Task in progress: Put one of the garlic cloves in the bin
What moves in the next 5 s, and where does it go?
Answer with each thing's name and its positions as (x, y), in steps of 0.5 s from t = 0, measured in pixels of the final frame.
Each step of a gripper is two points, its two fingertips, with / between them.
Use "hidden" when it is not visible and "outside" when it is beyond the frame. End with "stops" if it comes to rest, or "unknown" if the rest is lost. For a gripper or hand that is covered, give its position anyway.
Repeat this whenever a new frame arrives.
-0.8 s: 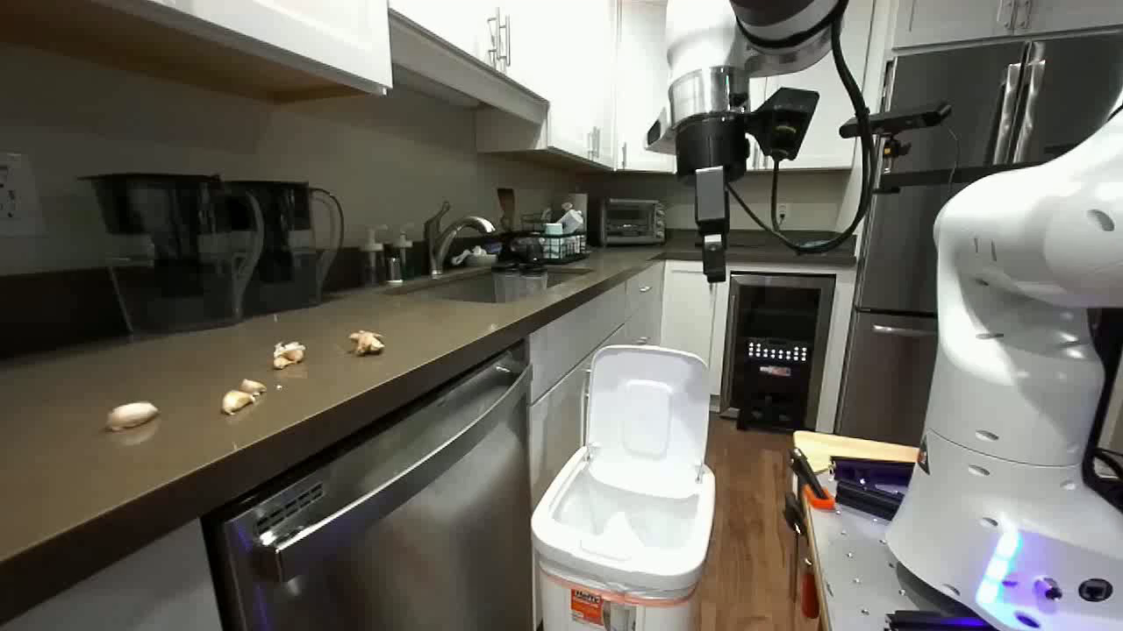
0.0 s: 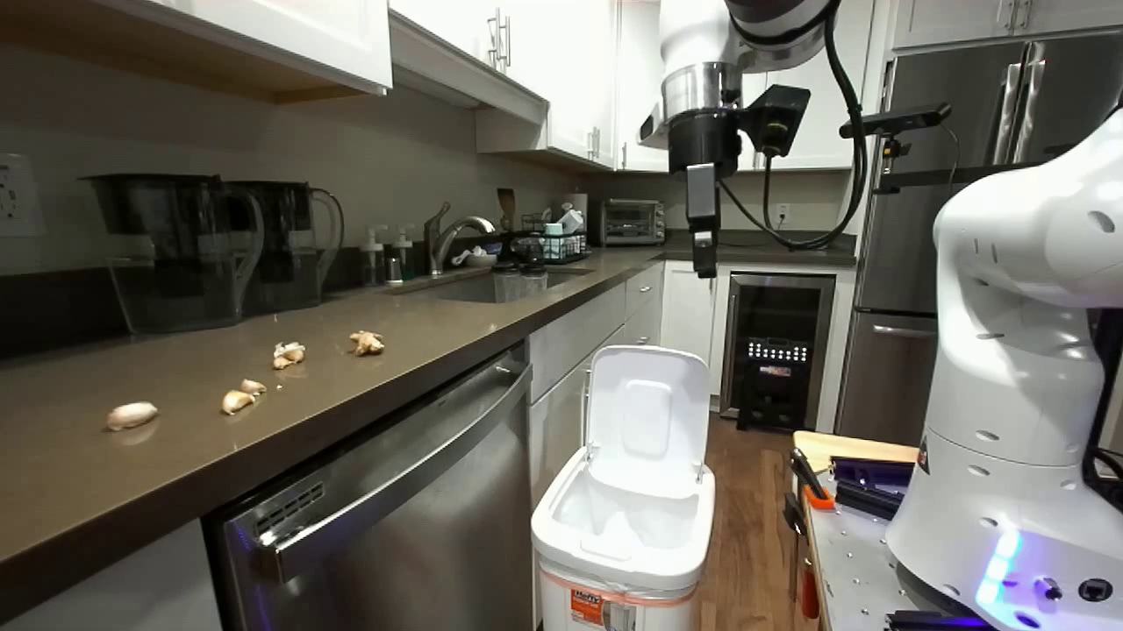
garlic clove with papery skin: (367, 344) (367, 344) (367, 344) (367, 344) (367, 344) (367, 344) (368, 343) (370, 342) (374, 338) (387, 323) (478, 324)
black two-finger gripper: (705, 279)/(702, 270) (577, 255)/(587, 248) (453, 263)/(479, 255) (356, 287)/(399, 280) (324, 303)/(375, 297) (335, 318)/(387, 311) (346, 332)/(394, 324) (355, 344)/(391, 336) (365, 348)/(391, 342) (382, 335)/(401, 330) (475, 336)/(494, 332)

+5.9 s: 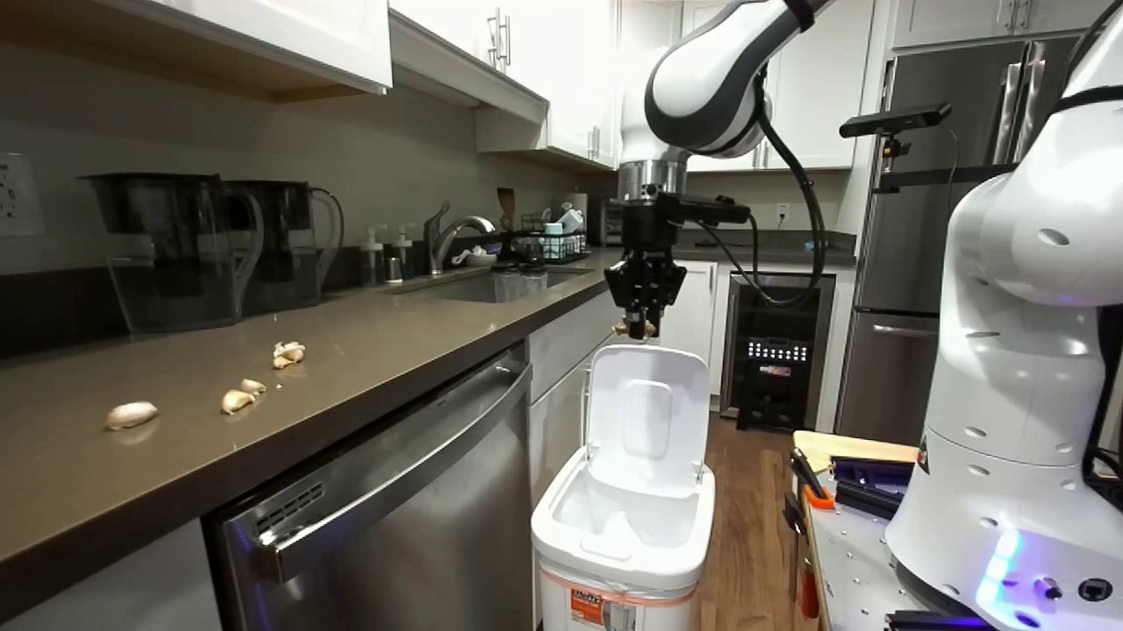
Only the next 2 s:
garlic clove with papery skin: (637, 328) (640, 430) (644, 533) hidden hidden
black two-finger gripper: (637, 338)/(654, 335) (636, 328)/(661, 326) (635, 317)/(667, 317) (586, 289)/(631, 289) (532, 261)/(576, 259)

